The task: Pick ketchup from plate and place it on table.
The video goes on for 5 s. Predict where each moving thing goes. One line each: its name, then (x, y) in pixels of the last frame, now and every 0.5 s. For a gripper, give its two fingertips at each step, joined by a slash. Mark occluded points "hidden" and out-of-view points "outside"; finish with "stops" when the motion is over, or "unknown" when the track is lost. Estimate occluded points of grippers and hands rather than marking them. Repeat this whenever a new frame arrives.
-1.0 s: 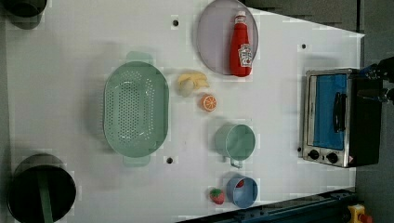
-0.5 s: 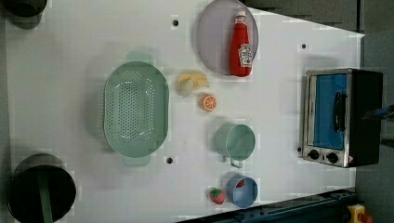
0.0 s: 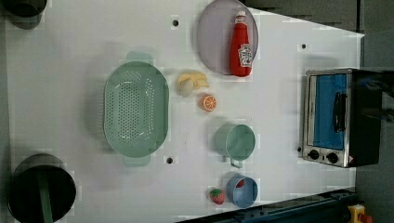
red ketchup bottle: (241, 47) (241, 47) (241, 47) (241, 47) (241, 47) (241, 48) (243, 46) (270, 45) (339, 44) (337, 91) (295, 120)
robot gripper: (358, 84)/(362, 112) (288, 78)/(303, 99) (257, 68)/(270, 81) (241, 57)/(246, 63) (234, 53)/(243, 56) (229, 51)/(246, 53) (229, 48)/(249, 49) (255, 47)/(276, 47) (319, 43)/(346, 44) (318, 88)/(343, 90) (279, 119)/(300, 120)

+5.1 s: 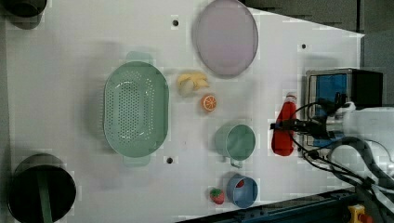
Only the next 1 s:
red ketchup bottle: (284, 128) (260, 120) (265, 124)
robot gripper: (270, 126)/(289, 128) (257, 119)/(271, 123) (268, 115)/(286, 125)

